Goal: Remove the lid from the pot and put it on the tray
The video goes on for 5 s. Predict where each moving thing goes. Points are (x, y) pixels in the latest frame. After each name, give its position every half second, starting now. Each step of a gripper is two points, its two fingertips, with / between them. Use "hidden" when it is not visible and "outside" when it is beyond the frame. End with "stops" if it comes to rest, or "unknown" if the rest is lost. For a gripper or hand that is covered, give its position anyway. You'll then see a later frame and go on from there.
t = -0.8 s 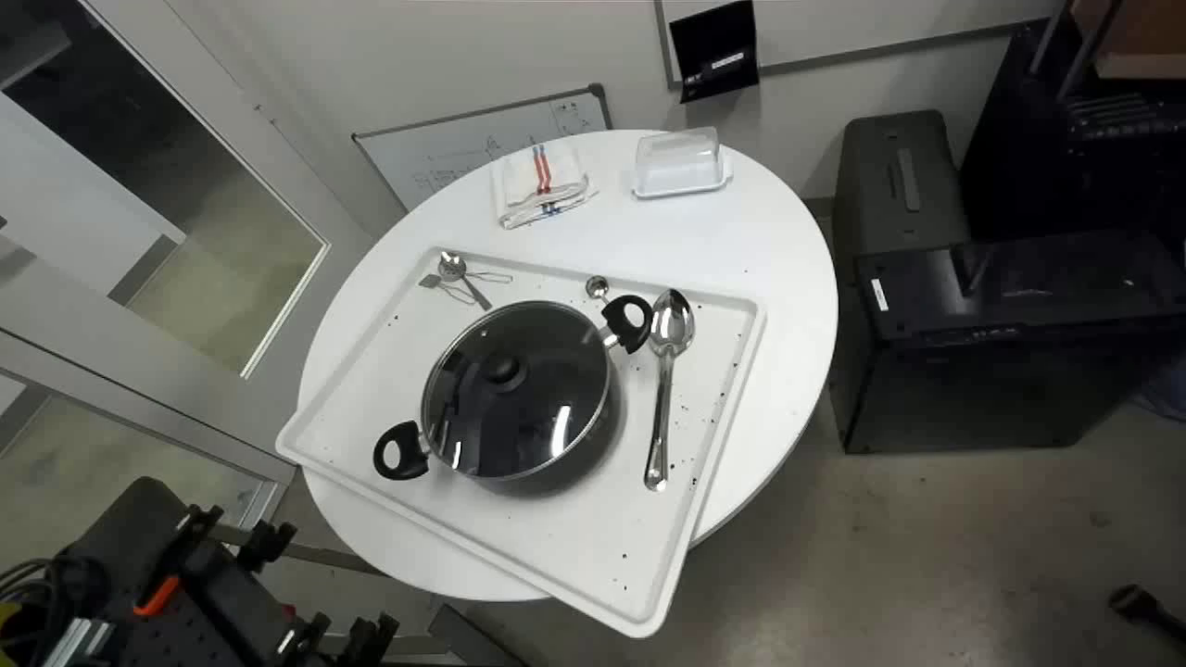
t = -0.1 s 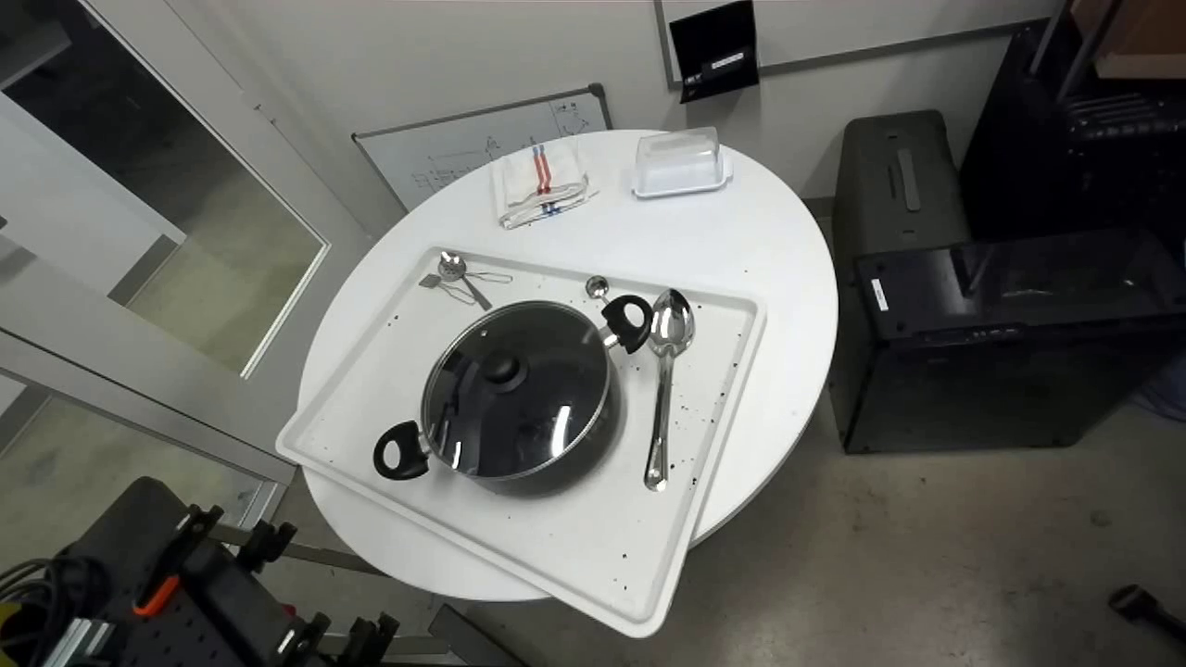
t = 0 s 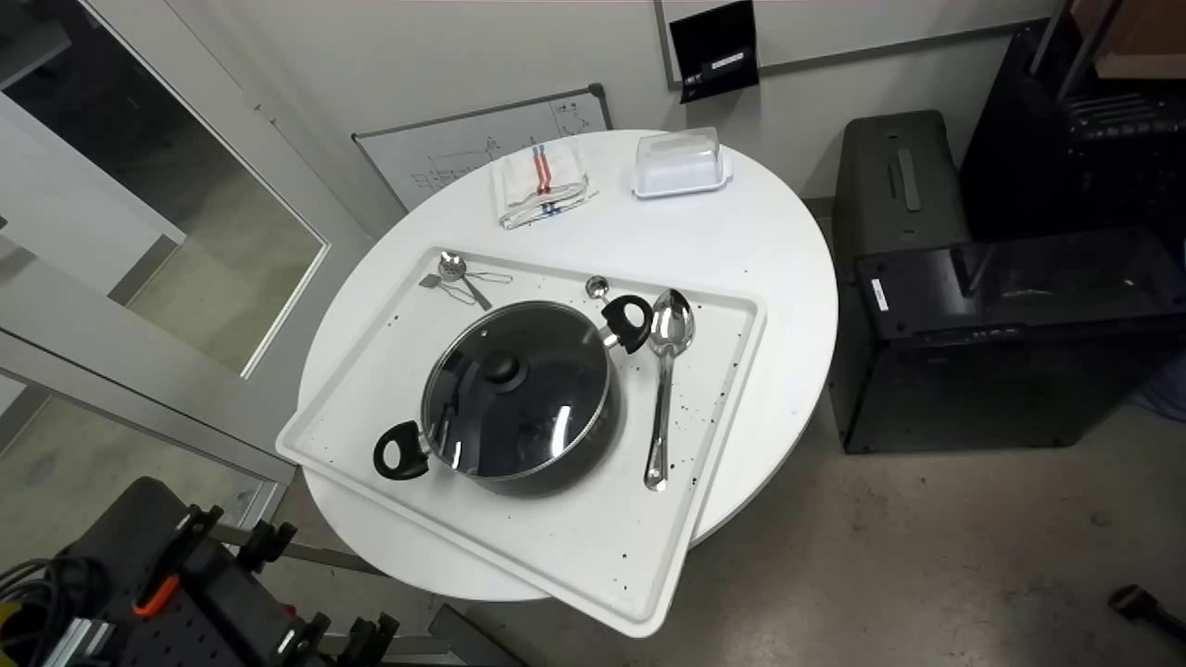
glass pot lid with black knob: (515, 389) (515, 389) (515, 389) (515, 389) (515, 389) (515, 389) (515, 389) (516, 388) (514, 383) (507, 371) (468, 346)
gripper: outside (284, 110)/(237, 69) (415, 232)/(375, 197) (477, 305)/(436, 272) (509, 342)/(469, 310) (515, 369)/(477, 336) (518, 389)/(481, 355) (515, 383)/(493, 364) (514, 382)/(494, 364) (503, 366)/(482, 348) (472, 339)/(451, 327)

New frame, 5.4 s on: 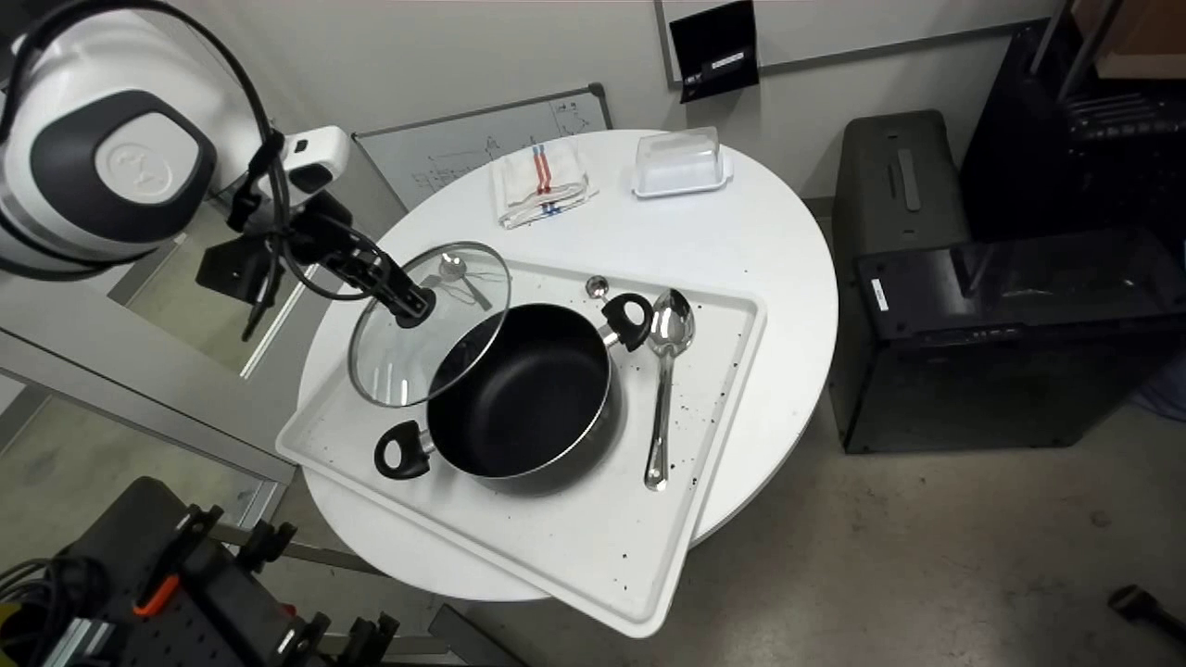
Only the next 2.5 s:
glass pot lid with black knob: (430, 324) (388, 309) (407, 325) (424, 347) (426, 365) (425, 371)
gripper: (424, 312)/(403, 307) (379, 294)/(359, 293) (400, 310)/(380, 309) (421, 334)/(402, 333) (426, 355)/(406, 352) (428, 361)/(407, 357)

